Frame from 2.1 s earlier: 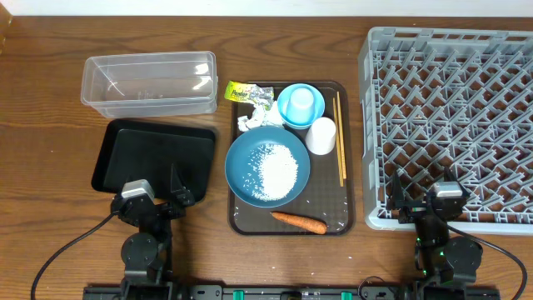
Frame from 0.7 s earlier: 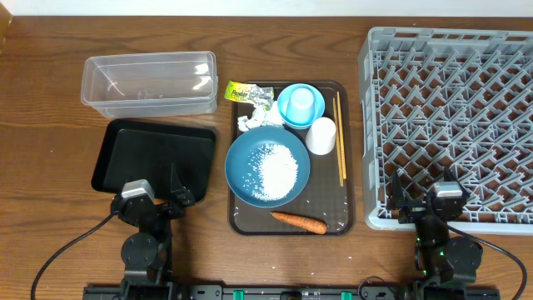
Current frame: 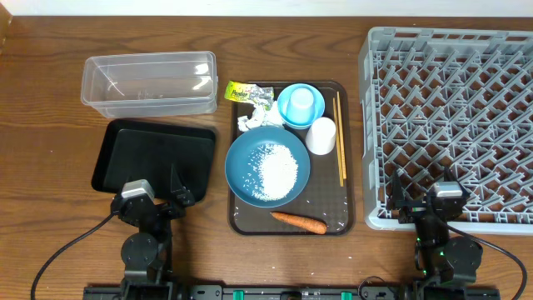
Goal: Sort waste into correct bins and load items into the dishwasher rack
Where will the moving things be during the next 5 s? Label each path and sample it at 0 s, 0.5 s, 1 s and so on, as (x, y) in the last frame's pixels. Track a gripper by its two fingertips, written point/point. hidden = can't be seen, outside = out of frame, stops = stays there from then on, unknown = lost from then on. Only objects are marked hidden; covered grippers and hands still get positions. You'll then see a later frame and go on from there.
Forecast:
robot's left gripper: (131, 176)/(174, 166) (132, 176)/(174, 166) (131, 176)/(174, 166) (132, 176)/(174, 166) (131, 176)/(174, 166) (139, 176)/(177, 165) (201, 174)/(222, 179) (210, 196)/(235, 200) (181, 197)/(220, 188) (212, 202)/(256, 203) (242, 174)/(285, 171)

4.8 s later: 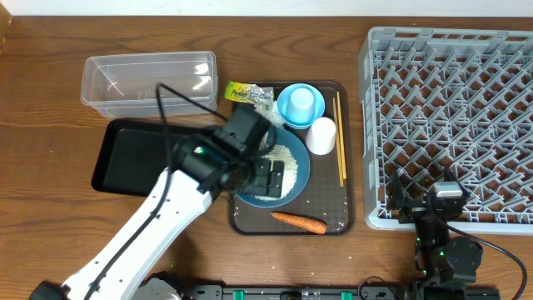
robot's left gripper: (237, 177)/(280, 180) (260, 181)/(301, 181) (282, 173)/(321, 185) (279, 177)/(317, 190) (284, 178)/(319, 194) (286, 176)/(314, 187) (285, 181)/(308, 190) (289, 182)/(309, 190) (291, 184)/(309, 191) (290, 187)/(304, 192) (294, 188)/(299, 191)

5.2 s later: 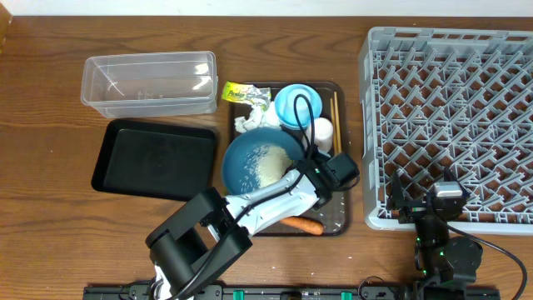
large blue plate: (264, 167) (258, 171) (247, 156) (213, 138) (195, 134) (183, 134) (173, 133) (160, 134) (147, 134) (138, 136) (137, 137)
pile of white rice: (273, 172) (268, 173) (249, 158) (204, 150) (187, 150) (178, 152) (172, 155) (167, 165) (162, 175) (155, 172) (155, 172)
robot's left gripper: (294, 189)/(295, 190) (294, 186)/(295, 186) (289, 169)/(290, 169) (252, 141)/(254, 141) (226, 116)/(227, 115) (205, 110)/(206, 109) (190, 104)/(190, 103) (163, 101)/(163, 100) (135, 108)/(135, 107) (124, 108)/(124, 107) (126, 111)/(126, 111)

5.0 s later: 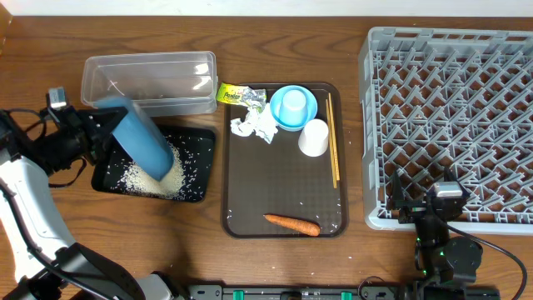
large blue plate: (137, 137) (146, 154) (174, 166) (207, 184) (246, 180) (262, 178) stops
robot's left gripper: (126, 111)/(126, 111) (137, 126)/(137, 125) (185, 148)/(185, 148) (234, 174)/(235, 174) (287, 176)/(289, 176) (299, 177)/(302, 177) (298, 181)/(304, 181) (271, 176)/(292, 174) (258, 206)/(296, 205) (267, 234)/(302, 219) (279, 233)/(305, 211)

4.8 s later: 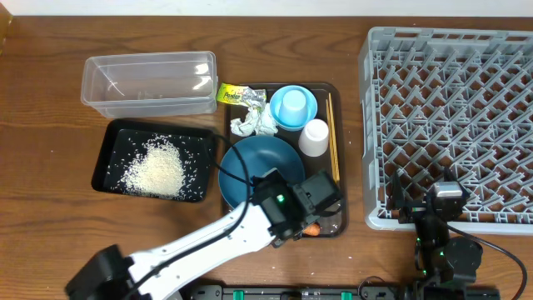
orange carrot: (293, 224) (293, 224) (293, 224) (293, 224) (293, 224) (297, 225) (303, 226) (309, 226) (293, 208) (261, 176) (221, 150)
robot's left gripper: (280, 229)/(308, 209) (284, 231)/(306, 209) (289, 231)/(309, 209) (288, 237)/(306, 214) (288, 237)/(303, 215) (289, 234)/(304, 212) (293, 230)/(302, 218) (301, 229)/(309, 220) (333, 224)/(339, 216) (319, 194)/(325, 186) (212, 149)/(217, 139)

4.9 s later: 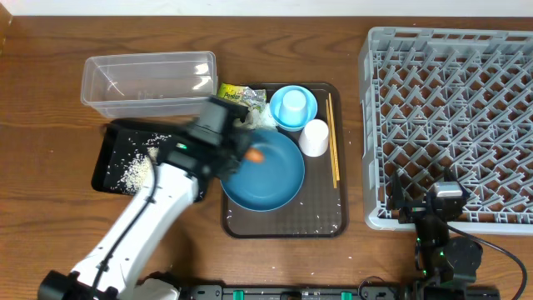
orange carrot: (236, 151) (163, 148) (162, 149) (162, 149) (162, 149) (162, 149) (162, 149) hidden hidden hidden hidden
robot's left gripper: (233, 153)/(238, 143) (164, 152)/(168, 140) (165, 165)/(170, 154) (182, 143)/(199, 122) (211, 128)/(249, 115) (223, 108)/(260, 106) (234, 115)/(268, 117) (235, 119)/(262, 121) (239, 119)/(263, 121) (242, 121)/(259, 122) (251, 125)/(252, 125)

